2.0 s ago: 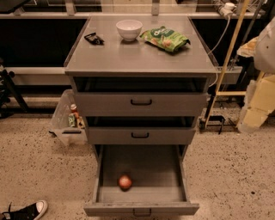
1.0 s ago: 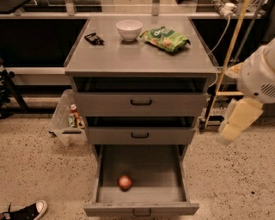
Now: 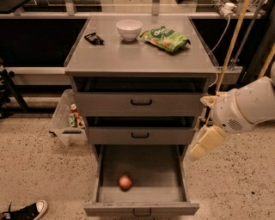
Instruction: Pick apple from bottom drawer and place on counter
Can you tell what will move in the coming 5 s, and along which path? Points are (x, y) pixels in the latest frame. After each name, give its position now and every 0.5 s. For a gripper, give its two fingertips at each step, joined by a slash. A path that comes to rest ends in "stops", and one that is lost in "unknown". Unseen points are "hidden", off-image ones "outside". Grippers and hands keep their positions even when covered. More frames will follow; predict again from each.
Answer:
robot gripper with yellow fingers: (201, 100)/(192, 159) (195, 106)/(179, 160) (180, 119)/(164, 167) (166, 130)/(151, 173) (157, 139)/(143, 178) (153, 140)/(140, 178) (144, 143)/(135, 180) (137, 149)/(131, 185) (133, 153)/(128, 187) (131, 155)/(126, 189) (128, 157)/(124, 190)

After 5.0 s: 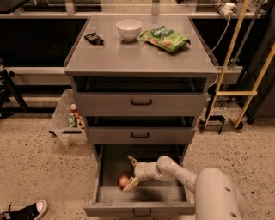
red apple: (125, 182) (125, 182) (125, 182) (125, 182) (125, 181) (125, 179) (125, 177) (128, 172) (131, 167) (133, 162) (130, 160)
robot gripper with yellow fingers: (128, 157)/(124, 190) (129, 159)/(125, 192) (128, 162)/(125, 195) (127, 165)/(124, 193) (126, 168)/(123, 191) (125, 170)/(123, 188) (125, 169)/(122, 186) (128, 164)/(126, 182) (130, 157)/(129, 177) (131, 151)/(132, 173) (126, 148)/(130, 172)

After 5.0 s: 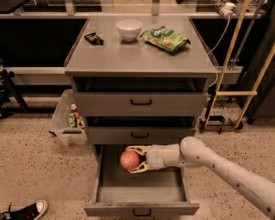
red apple: (130, 160) (130, 157) (132, 144) (131, 118) (129, 80) (129, 47) (131, 30) (138, 33) (146, 39) (145, 41) (144, 44)
robot gripper with yellow fingers: (126, 148)/(130, 172) (127, 145)/(130, 169) (129, 131)/(132, 158) (128, 102)/(131, 133) (127, 64)/(129, 97) (128, 29)/(129, 66) (130, 11)/(132, 48) (138, 15)/(137, 50) (149, 24)/(144, 54) (148, 28)/(144, 55) (147, 33)/(141, 56)

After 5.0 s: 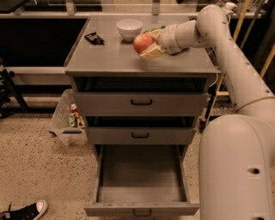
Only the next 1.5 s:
red apple: (144, 44) (145, 43) (147, 46) (149, 51)
robot gripper with yellow fingers: (147, 33)/(141, 56) (149, 34)/(143, 56) (152, 34)/(143, 59) (154, 33)/(144, 64)

